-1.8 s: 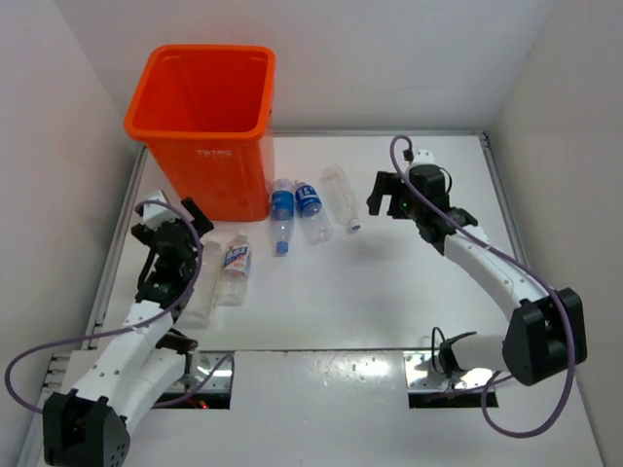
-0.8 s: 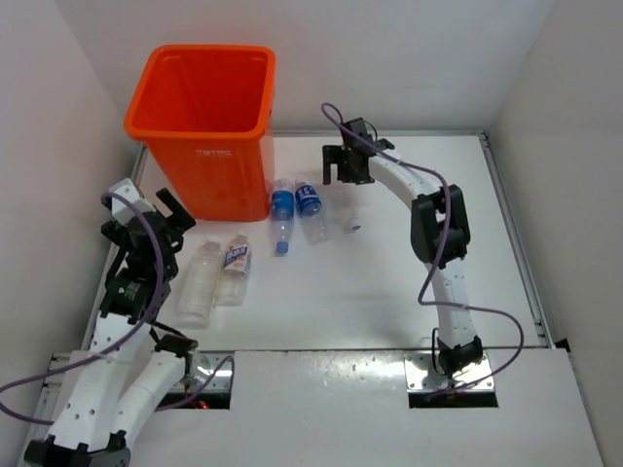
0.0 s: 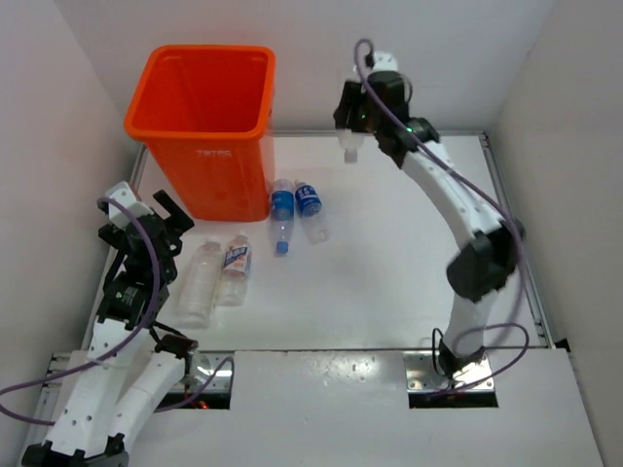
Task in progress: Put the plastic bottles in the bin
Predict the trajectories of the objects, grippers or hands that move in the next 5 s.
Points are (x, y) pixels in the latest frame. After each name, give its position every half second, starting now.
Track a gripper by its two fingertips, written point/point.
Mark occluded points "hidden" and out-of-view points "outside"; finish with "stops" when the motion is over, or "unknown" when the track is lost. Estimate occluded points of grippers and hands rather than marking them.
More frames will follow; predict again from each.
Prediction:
clear unlabeled bottle: (351, 114) (261, 62) (225, 119) hidden hidden hidden hidden hidden hidden hidden hidden
blue-label bottle with white lettering: (311, 211) (311, 211) (311, 211) (311, 211) (311, 211) (317, 206) (323, 126) (261, 50) (240, 103) (239, 126) (238, 125)
robot's left gripper: (139, 226)/(175, 205) (142, 226)/(177, 205) (152, 224)/(187, 205) (153, 223)/(188, 205) (158, 221)/(194, 205) (161, 221)/(197, 205) stops
robot's right gripper: (337, 114)/(357, 115) (248, 33)/(271, 29) (197, 85)/(234, 72) (334, 57)/(377, 59) (305, 201)/(335, 191) (307, 215)/(327, 210) (334, 138)/(354, 138) (237, 42)/(262, 35) (244, 76)/(286, 66) (322, 151)/(358, 156) (294, 205)/(323, 211)

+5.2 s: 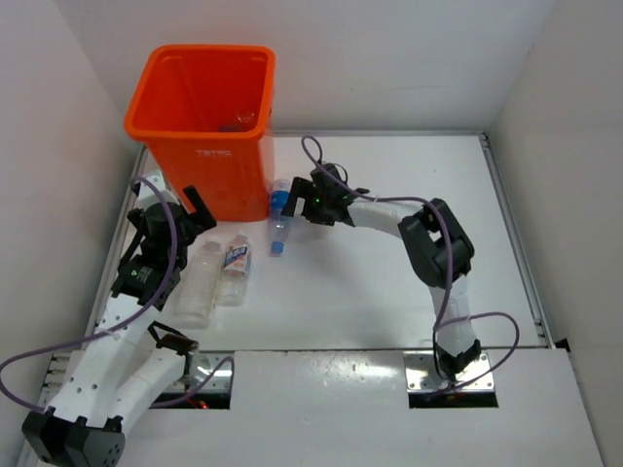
blue-label bottle with blue cap: (279, 216) (283, 219) (307, 199) (290, 68) (244, 68) (237, 126) stops
bottle with white, blue and orange label: (235, 270) (235, 270) (235, 270) (235, 270) (235, 270) (235, 270) (235, 270) (235, 270) (236, 269) (244, 267) (260, 266)
robot's left gripper: (167, 220)/(203, 206) (169, 219)/(206, 206) (170, 219)/(206, 206) (170, 219)/(206, 206) (170, 219)/(206, 206) (170, 219)/(206, 206) (197, 235)/(233, 229) (222, 252)/(256, 249) (226, 256)/(259, 254) (234, 261)/(261, 260) (251, 227)/(278, 230)
robot's right gripper: (284, 212)/(311, 219) (271, 210)/(290, 219) (316, 210)/(325, 220) (276, 70)/(294, 72) (219, 92)/(258, 87) (342, 89)/(384, 94) (374, 245)/(412, 243) (390, 252)/(429, 255) stops

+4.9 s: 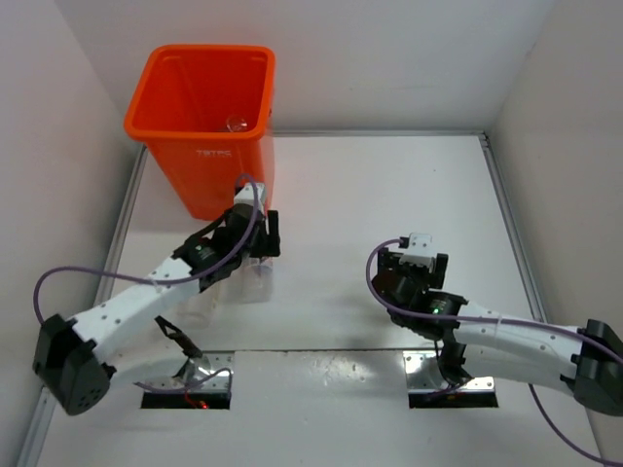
bottle with white, blue and orange label: (258, 266) (267, 266) (267, 266) (267, 266) (297, 233) (282, 131) (230, 85) (202, 118) stops
robot's left gripper: (252, 236)/(278, 238) (243, 240)/(278, 243) (245, 260)/(278, 263) (253, 274)/(280, 278) (271, 252)/(293, 259) (279, 156)/(307, 169) (208, 57)/(239, 53) (180, 73)/(219, 61) (160, 107)/(206, 103) (201, 193)/(241, 201) (198, 228)/(235, 235)
robot's right gripper: (392, 253)/(430, 257) (391, 252)/(430, 256) (391, 252)/(429, 256) (390, 252)/(429, 256) (390, 252)/(428, 256) (387, 253)/(425, 256) (375, 258)/(413, 256) (371, 258)/(408, 256) (377, 255)/(414, 258) (377, 255)/(414, 261) (384, 252)/(422, 260)

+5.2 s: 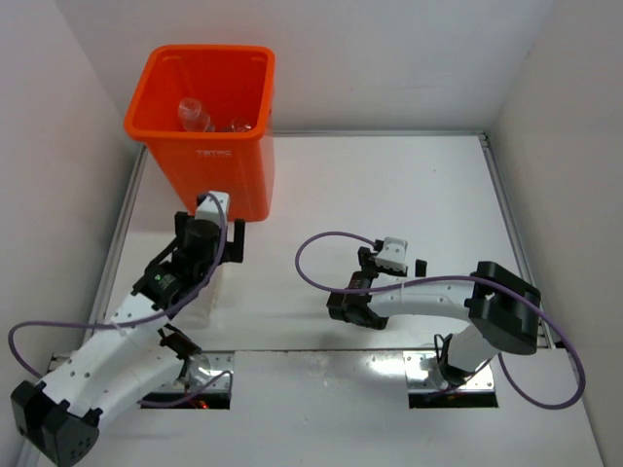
large clear bottle with white cap: (201, 283) (201, 283) (201, 283) (201, 283) (203, 279) (212, 264) (221, 248) (230, 232) (242, 196) (200, 79) (189, 80)
robot's left gripper: (198, 232)/(235, 237) (201, 241)/(238, 243) (191, 250)/(227, 248) (183, 265)/(217, 255) (188, 275)/(221, 263) (207, 282)/(238, 269) (217, 286)/(247, 273) (220, 236)/(248, 225) (231, 191)/(262, 192) (181, 72)/(220, 60) (170, 72)/(203, 55)

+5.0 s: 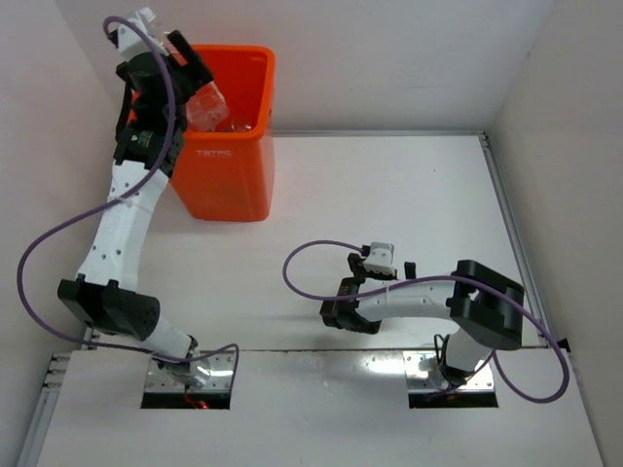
bottle with white, blue and orange label: (198, 119) (198, 119) (198, 119) hidden hidden hidden (182, 129) stops
large clear bottle with white cap: (189, 80) (176, 72) (180, 75) (193, 97) (192, 107) (192, 103) (211, 100) (237, 113) stops
robot's left gripper: (165, 74)/(198, 55) (147, 72)/(183, 51) (170, 82)/(205, 65) (178, 107)/(210, 90) (168, 112)/(202, 96) (163, 94)/(199, 78) (183, 109)/(217, 95) (165, 79)/(203, 66) (152, 84)/(193, 75) (174, 176)/(212, 168) (182, 212)/(217, 202)
robot's right gripper: (376, 256)/(413, 262) (375, 257)/(412, 262) (377, 254)/(413, 260) (370, 255)/(406, 258) (369, 256)/(404, 259) (368, 256)/(403, 259) (367, 257)/(402, 259) (367, 257)/(402, 259) (373, 238)/(411, 244) (371, 234)/(415, 233) (374, 228)/(417, 225)

